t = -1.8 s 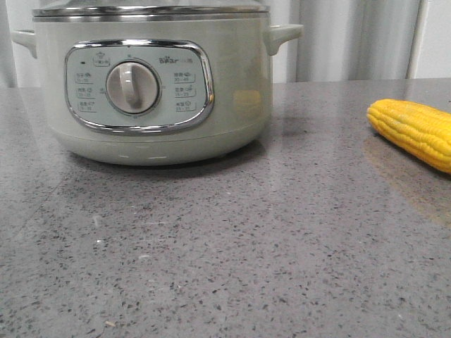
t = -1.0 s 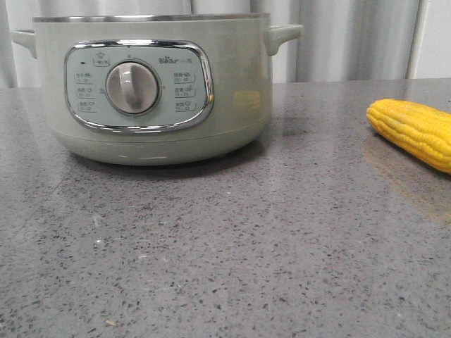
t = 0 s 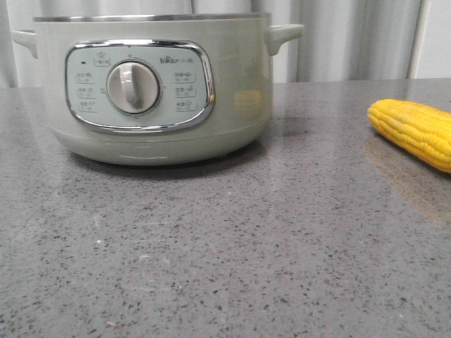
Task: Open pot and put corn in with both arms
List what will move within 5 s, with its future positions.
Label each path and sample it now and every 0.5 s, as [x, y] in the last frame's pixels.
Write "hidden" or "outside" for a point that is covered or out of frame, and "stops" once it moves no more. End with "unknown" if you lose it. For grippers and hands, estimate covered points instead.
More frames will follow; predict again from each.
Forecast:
yellow corn cob: [419, 134] [419, 134] [416, 133] [413, 131] [315, 74] [194, 3] hidden hidden hidden hidden hidden

